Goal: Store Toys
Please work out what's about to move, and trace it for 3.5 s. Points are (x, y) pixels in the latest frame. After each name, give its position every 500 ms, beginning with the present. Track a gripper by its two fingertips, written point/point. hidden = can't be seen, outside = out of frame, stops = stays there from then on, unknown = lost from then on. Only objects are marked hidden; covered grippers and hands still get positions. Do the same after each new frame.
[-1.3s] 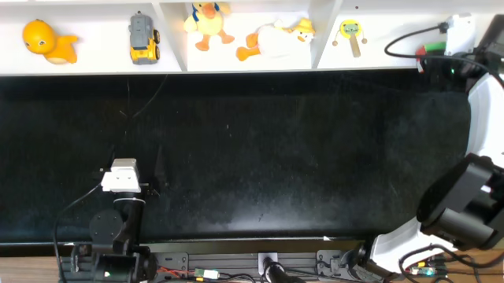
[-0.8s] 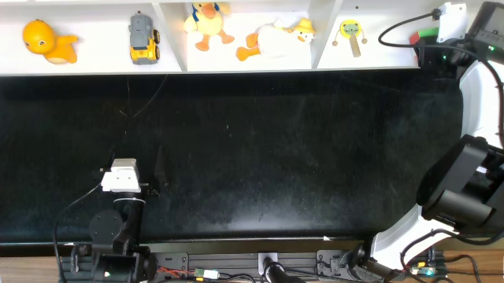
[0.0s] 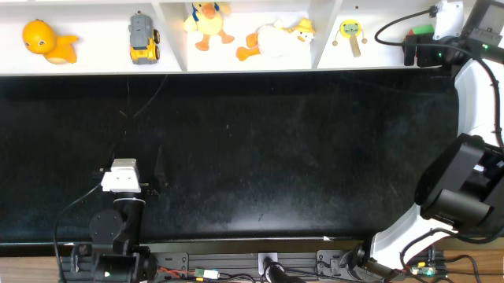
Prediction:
robot's right gripper: (406, 47)/(445, 40) (404, 68)/(446, 62) (351, 91)/(395, 83) (344, 129)/(388, 126) (344, 140)/(388, 138) (346, 141)/(390, 140) stops

